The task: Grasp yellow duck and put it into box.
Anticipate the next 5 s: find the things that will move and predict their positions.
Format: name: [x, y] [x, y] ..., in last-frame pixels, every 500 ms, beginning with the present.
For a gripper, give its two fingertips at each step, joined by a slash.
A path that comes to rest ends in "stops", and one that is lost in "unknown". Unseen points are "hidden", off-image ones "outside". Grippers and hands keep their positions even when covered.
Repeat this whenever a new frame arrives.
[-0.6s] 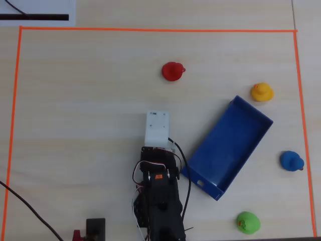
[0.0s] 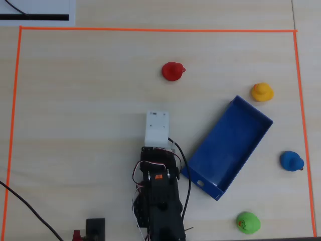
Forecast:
gripper: [155, 149]/[155, 149] [155, 149]/[155, 149] [155, 149]/[155, 149] [155, 149]/[155, 149] [154, 149]/[154, 149] [154, 143]/[154, 143] [168, 94]/[168, 94] [229, 60]/[229, 60] [271, 77]/[270, 72] [280, 79]/[277, 62] [273, 93]/[269, 75]

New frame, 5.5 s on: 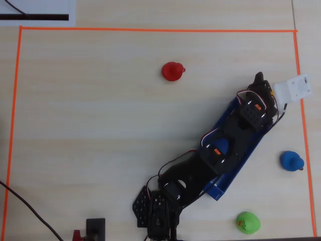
yellow rubber duck: [262, 92] hidden hidden hidden [259, 130] hidden hidden hidden [222, 145] stops
gripper: [267, 94]/[262, 76] [268, 91]/[265, 81] [271, 87]/[271, 84] [266, 77]/[265, 74] [254, 140]/[253, 137] [234, 144]/[234, 141] [234, 143]/[227, 123] [204, 106]/[204, 106] [153, 142]/[153, 142] [153, 149]/[153, 149] [153, 149]/[153, 149]

